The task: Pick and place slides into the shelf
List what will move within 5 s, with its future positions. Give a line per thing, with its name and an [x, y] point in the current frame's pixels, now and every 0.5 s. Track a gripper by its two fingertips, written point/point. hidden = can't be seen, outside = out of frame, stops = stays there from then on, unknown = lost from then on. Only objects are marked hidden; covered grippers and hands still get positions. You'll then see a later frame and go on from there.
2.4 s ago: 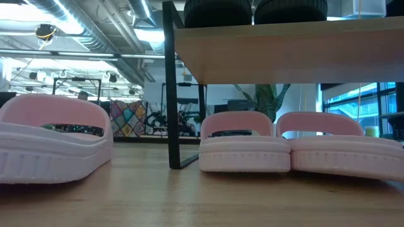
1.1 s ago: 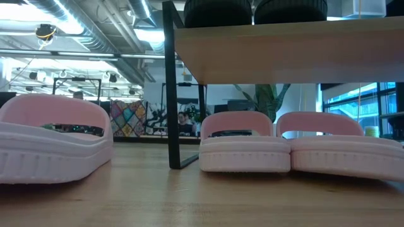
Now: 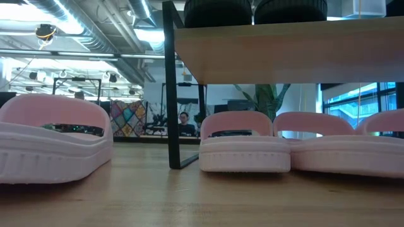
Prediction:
pink slide sandal: [337, 146] [338, 145] [338, 145] [338, 145] [338, 144] [338, 144] [338, 144] [336, 144] [330, 144] stops
pink slide sandal: [401, 141] [399, 140] [398, 140] [396, 142] [395, 143] [396, 143] [396, 143] [394, 143] [391, 144] stops

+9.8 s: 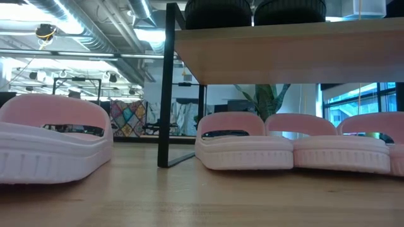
pink slide sandal: [52, 139] [52, 139] [50, 145] [47, 145] [40, 143] [19, 113] [13, 54] [33, 37] hidden hidden hidden
robot's left gripper: outside [17, 80]/outside outside [13, 154]/outside outside outside stops

